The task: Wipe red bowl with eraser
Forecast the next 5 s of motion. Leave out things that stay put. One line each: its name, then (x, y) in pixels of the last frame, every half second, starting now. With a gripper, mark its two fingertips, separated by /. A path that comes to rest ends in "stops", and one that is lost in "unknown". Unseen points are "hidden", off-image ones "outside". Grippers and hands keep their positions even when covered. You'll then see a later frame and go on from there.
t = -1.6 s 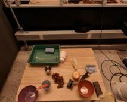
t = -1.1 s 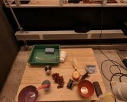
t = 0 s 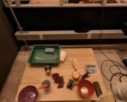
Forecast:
robot's right gripper: (101, 95)/(111, 82) (101, 95)/(111, 82) (100, 99)/(110, 87) (99, 101)/(108, 90) (97, 101)/(105, 90) (94, 100)/(103, 88) (94, 98)/(102, 87) (95, 95)/(103, 86) (94, 95)/(103, 86) (96, 93)/(99, 89) (99, 91)/(99, 91)

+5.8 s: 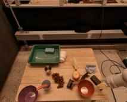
dark rectangular eraser: (97, 82) (95, 81) (88, 86) (87, 89) (86, 92) (88, 91) (87, 87) (87, 85) (85, 84) (84, 86) (87, 91)
robot's right gripper: (99, 83)/(100, 82) (97, 83)/(98, 82) (90, 87)/(91, 86) (89, 91)/(90, 90) (89, 92)/(89, 91) (92, 92)/(92, 91) (90, 88)/(91, 87) (90, 86)/(90, 85) (88, 84)/(88, 84) (86, 86)/(87, 85) (90, 92)/(90, 91)

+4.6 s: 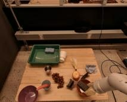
dark rectangular eraser: (84, 87) (88, 92) (89, 89) (87, 86) (84, 86) (85, 92) (88, 96) (91, 92) (91, 87) (88, 85) (83, 85)
red bowl: (85, 88) (85, 88) (85, 90) stops
robot's right gripper: (87, 87)/(87, 86) (91, 92)/(91, 91) (92, 90)/(93, 89) (90, 87)/(90, 86) (86, 86)/(87, 85) (88, 92)/(88, 91) (91, 97)/(91, 96) (94, 93)/(95, 92) (93, 88)/(94, 87) (91, 86)/(92, 86) (85, 85)/(86, 84)

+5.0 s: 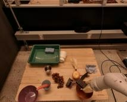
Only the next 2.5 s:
dark rectangular eraser: (83, 85) (80, 87) (81, 93) (86, 94) (87, 92) (87, 88)
robot's right gripper: (85, 85)/(86, 84) (82, 87)/(82, 86) (83, 92)/(83, 91) (89, 95)/(89, 94) (91, 93)/(92, 92) (91, 89)/(91, 88)

